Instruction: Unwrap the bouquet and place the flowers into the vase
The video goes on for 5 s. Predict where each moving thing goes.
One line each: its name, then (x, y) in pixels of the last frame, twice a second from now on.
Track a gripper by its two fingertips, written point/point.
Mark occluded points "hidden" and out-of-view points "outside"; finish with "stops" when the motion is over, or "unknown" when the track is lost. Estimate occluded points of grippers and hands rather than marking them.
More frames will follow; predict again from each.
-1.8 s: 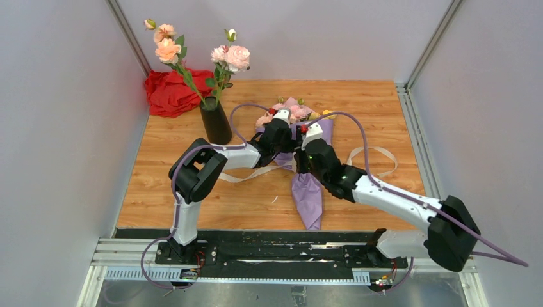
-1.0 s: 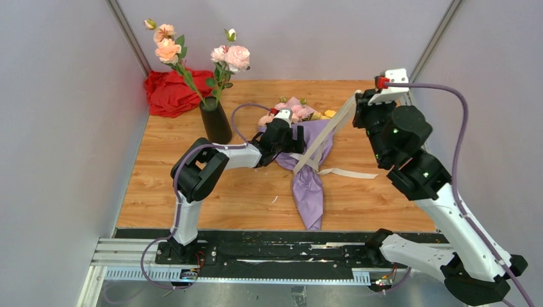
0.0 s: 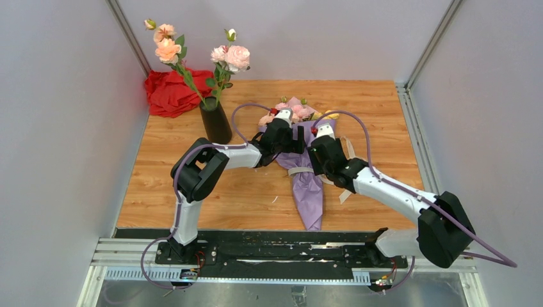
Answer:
purple and pink wrapping paper: (304, 164) (305, 163) (307, 162) (318, 158) (321, 162) stops
cream ribbon: (337, 168) (339, 168) (342, 167) (347, 162) (354, 159) (356, 166) (356, 168) (357, 167) (359, 166) (362, 165) (366, 163)
robot's right gripper: (319, 163)/(334, 158) (315, 171)/(331, 166) (313, 176)/(327, 171) (320, 161)/(320, 161) (362, 125)/(362, 125) (359, 140)/(375, 143) (349, 158)/(359, 160) (347, 174)/(347, 174) (356, 172)/(356, 172) (368, 149)/(368, 149) (339, 137)/(347, 140)

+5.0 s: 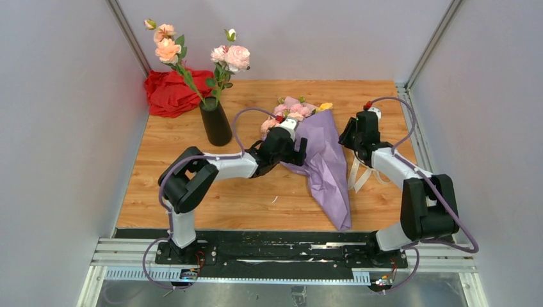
purple and pink wrapping paper: (321, 162) (318, 162) (316, 162) (315, 162) (314, 162) (315, 162) (314, 167) (307, 174) stops
robot's left gripper: (285, 147)/(306, 154) (278, 150)/(302, 160) (262, 152)/(289, 160) (246, 153)/(274, 158) (237, 147)/(266, 149) (246, 139)/(276, 141) (228, 144)/(258, 145) (208, 147)/(237, 145) (219, 157)/(247, 156) (242, 172)/(268, 174) (251, 184)/(275, 187)
robot's right gripper: (340, 137)/(348, 140) (311, 146)/(319, 146) (286, 155)/(294, 153) (268, 169)/(274, 165) (272, 171)/(277, 166) (285, 162)/(294, 157) (275, 178)/(275, 178) (258, 209)/(266, 200) (274, 177)/(290, 165) (301, 179)/(318, 170) (304, 188)/(314, 182)

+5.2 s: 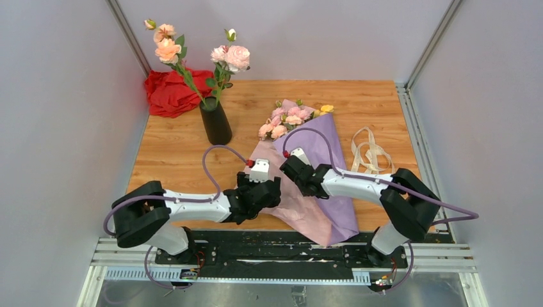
purple and pink wrapping paper: (305, 176) (300, 176) (290, 163) (285, 151) (283, 149) (287, 150) (297, 149) (308, 149) stops
yellow rose stem: (322, 145) (320, 145) (316, 136) (315, 128) stops
peach rose stems: (296, 148) (294, 148) (289, 137) (288, 128) stops
pink rose stem: (307, 140) (305, 140) (301, 131) (300, 122) stops
robot's left gripper: (251, 186)/(275, 189) (245, 177)/(268, 178) (250, 157)/(273, 156) (255, 150)/(277, 149) (255, 151)/(277, 150) (253, 154)/(275, 153) (254, 154)/(276, 153) (255, 153)/(277, 152) (256, 154)/(278, 154) stops
robot's right gripper: (309, 187)/(312, 185) (301, 182)/(301, 182) (293, 168)/(293, 168) (285, 148)/(285, 148) (290, 146)/(290, 146) (317, 147)/(317, 147) (346, 156)/(346, 156) (361, 151)/(377, 159) (360, 155)/(375, 161) (324, 163)/(338, 163) (312, 186)/(326, 183)

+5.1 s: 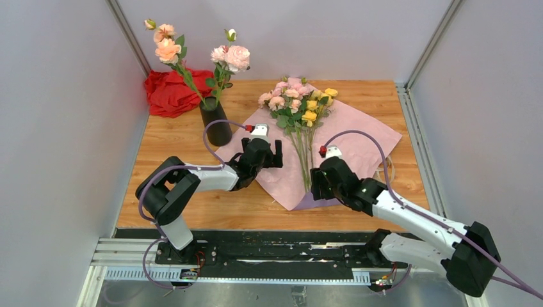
robot's right gripper: (313, 189)/(327, 185) (322, 184)/(335, 182) (322, 164)/(335, 163) (317, 181)/(329, 179) (317, 217)/(327, 214) (308, 185)/(321, 182) (308, 150)/(318, 149) (302, 144)/(311, 144) (305, 146)/(310, 146) (308, 148)/(311, 148) (310, 149)/(311, 149)

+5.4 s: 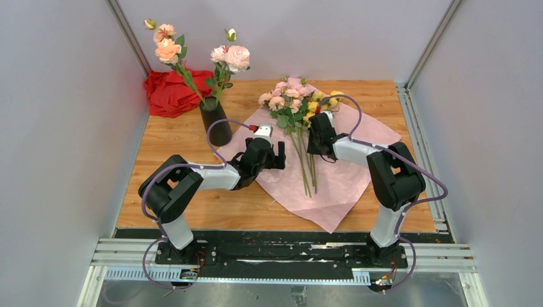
yellow rose stem: (318, 127) (319, 128) (320, 128) (323, 127) (334, 119) (319, 115) (296, 125) (286, 125) (281, 118) (236, 85) (188, 49)
robot's left gripper: (264, 153)/(285, 156) (264, 153)/(285, 156) (264, 153)/(285, 156) (264, 153)/(285, 156) (266, 154)/(287, 158) (276, 140)/(294, 147) (281, 143)/(297, 152) (282, 146)/(293, 152) (286, 148)/(286, 148) (251, 100)/(251, 100) (191, 72)/(192, 72)
robot's right gripper: (310, 149)/(312, 149) (312, 150)/(312, 150) (312, 148)/(314, 148) (315, 149)/(315, 149) (325, 140)/(325, 140) (312, 148)/(312, 148) (296, 165)/(296, 165) (287, 166)/(287, 166) (283, 167)/(286, 165) (319, 168)/(332, 166) (301, 179)/(314, 175)

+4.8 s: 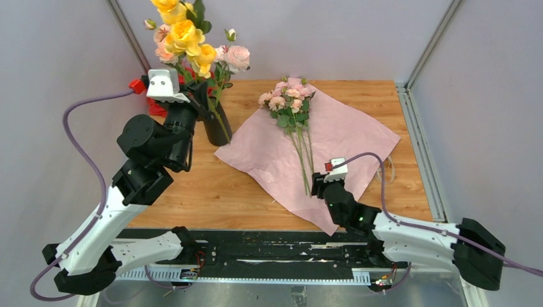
yellow rose stem: (193, 55) (184, 42) (178, 38) (182, 48) (185, 62) (186, 71) stops
robot's left gripper: (207, 79)/(207, 79) (189, 55)/(189, 55) (176, 42)/(176, 42) (189, 50)/(189, 50) (173, 75)/(200, 65) (163, 99)/(188, 84) (173, 121)/(199, 110) (193, 136)/(218, 132) (196, 137)/(222, 133) (197, 137)/(222, 133) (203, 139)/(228, 135)
robot's right gripper: (313, 174)/(327, 172) (295, 178)/(307, 174) (291, 176)/(302, 172) (290, 175)/(300, 171) (289, 175)/(300, 171) (288, 160)/(299, 156) (301, 134)/(305, 133) (309, 143)/(310, 143) (308, 144)/(312, 144) (310, 140)/(314, 139) (312, 142)/(315, 142)

